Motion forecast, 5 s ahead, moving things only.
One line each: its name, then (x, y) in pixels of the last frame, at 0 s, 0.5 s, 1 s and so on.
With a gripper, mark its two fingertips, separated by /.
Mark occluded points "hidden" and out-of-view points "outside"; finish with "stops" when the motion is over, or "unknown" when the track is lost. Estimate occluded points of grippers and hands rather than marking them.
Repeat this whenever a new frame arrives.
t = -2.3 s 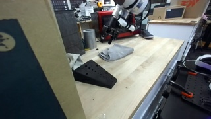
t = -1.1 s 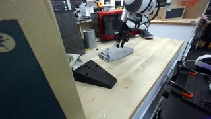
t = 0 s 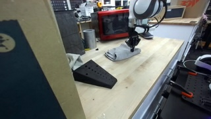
folded grey cloth: (123, 52) (130, 52) (130, 52) (130, 52) (130, 52) (130, 52) (130, 52) (130, 52) (129, 52) (128, 50) (127, 47)
gripper: (132, 51)/(132, 51) (142, 49)/(142, 49) (140, 43)/(139, 44) (139, 41)/(133, 42) (138, 44)/(133, 48) (138, 44)/(137, 52) (132, 45)/(136, 55) (125, 50)/(130, 61) (122, 53)/(126, 62) (122, 56)/(123, 59) (120, 53)/(120, 54)

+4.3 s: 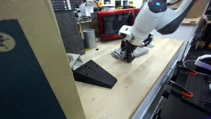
folded grey cloth: (129, 52) (128, 48) (127, 45) (126, 43) (127, 47) (122, 49) (116, 50) (114, 52) (113, 53) stops
gripper: (121, 54)/(124, 60) (121, 56)/(121, 57) (119, 46)/(119, 47) (121, 34)/(121, 35) (125, 42)/(124, 43) (116, 44)/(115, 45) (108, 41)/(107, 41) (112, 49)/(111, 50) (104, 42)/(102, 43) (114, 47)/(110, 47) (129, 53)/(120, 52)

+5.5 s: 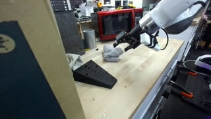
folded grey cloth: (112, 54) (112, 54) (112, 54) (112, 54) (112, 54) (112, 54) (112, 54) (113, 54) (115, 53) stops
gripper: (125, 51)/(115, 47) (121, 45)/(110, 40) (116, 38)/(104, 30) (114, 38)/(103, 31) (111, 42)/(105, 38) (106, 44)/(106, 44) (109, 45)/(109, 45) (116, 52)/(116, 52) (122, 55)/(122, 55) (124, 54)/(124, 54) (120, 47)/(120, 47)

